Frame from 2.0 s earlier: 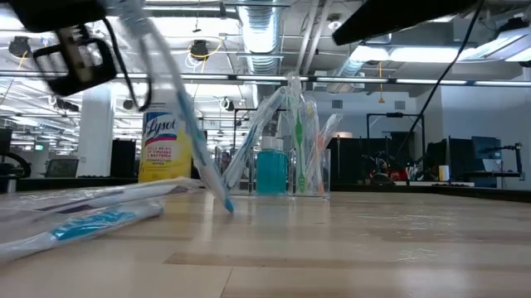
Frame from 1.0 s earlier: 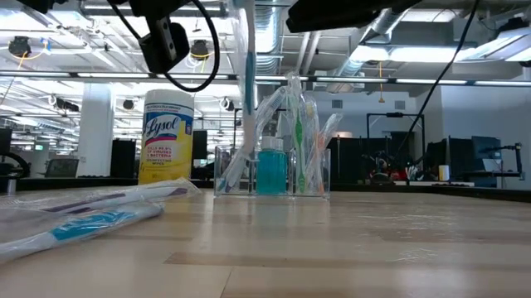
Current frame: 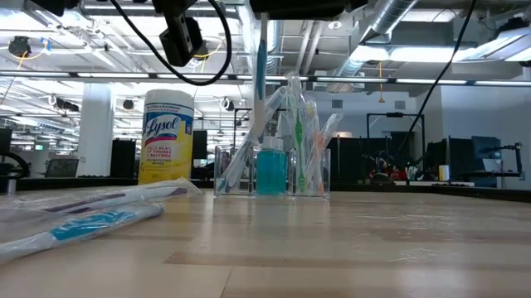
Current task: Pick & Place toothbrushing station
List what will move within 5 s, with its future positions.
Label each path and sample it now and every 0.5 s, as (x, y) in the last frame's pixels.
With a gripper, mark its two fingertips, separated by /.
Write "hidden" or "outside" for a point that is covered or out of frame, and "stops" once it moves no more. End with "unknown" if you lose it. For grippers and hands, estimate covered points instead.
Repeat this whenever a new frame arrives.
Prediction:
wrapped blue and white toothbrush: (260, 60) (259, 55) (266, 65) (294, 59) (322, 53) (327, 62) (330, 72) (328, 87) (318, 107) (309, 129) (309, 136)
robot's right gripper: (253, 8)/(256, 15) (251, 11)/(253, 15) (252, 8)/(252, 8) outside (308, 16)/(308, 16) (308, 41)/(308, 41) (330, 40)/(330, 40) (325, 61)/(325, 62) (321, 71)/(321, 71) (304, 100)/(304, 101) (301, 111)/(302, 111)

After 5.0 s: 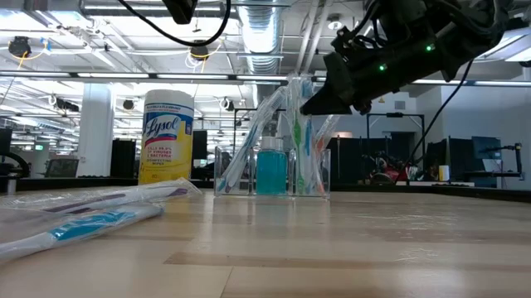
wrapped blue and white toothbrush: (309, 136) (310, 134) (322, 135) (327, 135) stops
wrapped purple and white toothbrush: (95, 202) (95, 202) (95, 202) (95, 202) (95, 202) (95, 202) (95, 202) (95, 202) (95, 202) (89, 192) (79, 175)
robot's left gripper: outside outside outside outside outside outside (114, 36)/(108, 20) (45, 108)/(37, 72) outside outside outside
robot's right gripper: (301, 111)/(302, 111) (301, 110)/(303, 111) (300, 103)/(307, 106) (309, 72)/(317, 79) (321, 35)/(326, 47) (342, 0)/(339, 17) outside/(350, 1) outside/(350, 1) outside/(351, 5) outside/(351, 8) outside/(352, 8)

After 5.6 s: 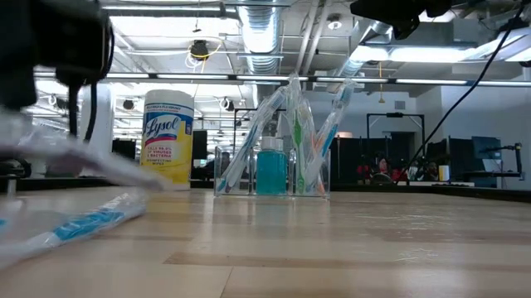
wrapped purple and white toothbrush: (66, 155) (151, 85) (210, 42) (221, 40) (222, 40) (224, 38) (228, 33) (225, 33) (217, 36) (230, 35) (243, 32)
robot's left gripper: outside (78, 12)/(78, 12) outside outside outside outside outside outside outside outside outside
robot's right gripper: outside/(352, 8) outside/(352, 11) outside/(327, 2) (285, 11)/(280, 10) (245, 37)/(242, 31) (230, 32)/(228, 26) (229, 29)/(227, 23) (225, 20)/(224, 17) (222, 14)/(222, 14) (222, 9)/(222, 9) outside

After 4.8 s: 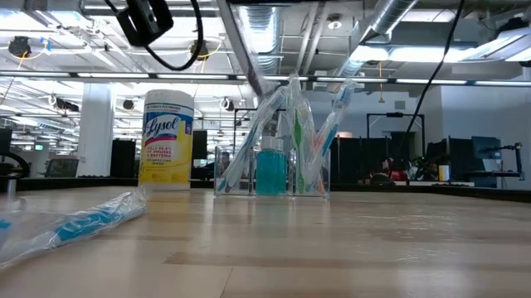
wrapped purple and white toothbrush: (238, 35) (242, 31) (240, 26) (249, 13) (249, 12) (244, 14) (239, 13) (235, 12) (230, 27) (229, 52) (228, 73)
robot's left gripper: outside outside outside outside outside outside outside outside outside outside (243, 37)/(243, 37)
robot's right gripper: (231, 2)/(231, 2) outside outside outside outside outside outside outside (243, 11)/(245, 15) (262, 42)/(263, 45) (269, 53)/(271, 55)

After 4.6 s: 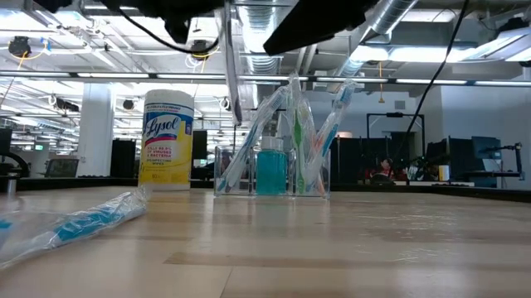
wrapped purple and white toothbrush: (230, 60) (227, 76) (224, 92) (225, 106) (228, 120) (230, 128) (230, 129) (238, 133) (246, 137) stops
robot's left gripper: outside (239, 44)/(239, 44) (231, 56)/(231, 56) (233, 73)/(234, 72) (239, 94)/(239, 93) (241, 110)/(241, 109) (239, 110)/(242, 108) (236, 111)/(244, 107) (240, 108)/(245, 102) (227, 87)/(222, 74) (170, 34)/(142, 5)
robot's right gripper: (266, 48)/(267, 51) (270, 54)/(272, 57) (269, 59)/(271, 61) (268, 60)/(270, 62) (268, 60)/(270, 62) (269, 60)/(270, 62) (269, 60)/(270, 62) (268, 62)/(270, 64) (269, 63)/(270, 65) (270, 62)/(271, 64) (271, 59)/(272, 61)

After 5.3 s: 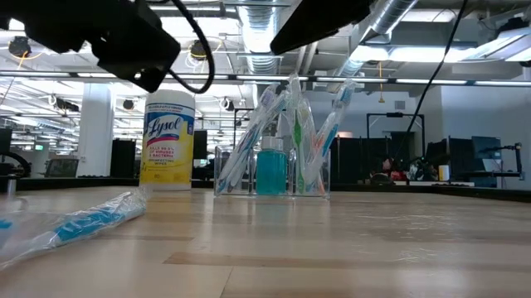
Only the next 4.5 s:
wrapped blue and white toothbrush: (68, 230) (68, 230) (68, 230) (67, 232) (66, 233) (66, 224) (108, 172) (151, 161) (172, 132) (172, 66)
robot's left gripper: (167, 56)/(128, 25) (136, 90)/(67, 62) (108, 113)/(23, 95) (77, 213)/outside (81, 212)/outside (79, 232)/outside (99, 187)/(97, 188) (189, 151)/(189, 151) (224, 111)/(224, 111) (206, 26)/(206, 26)
robot's right gripper: (272, 48)/(273, 51) (305, 52)/(301, 53) (309, 53)/(305, 55) stops

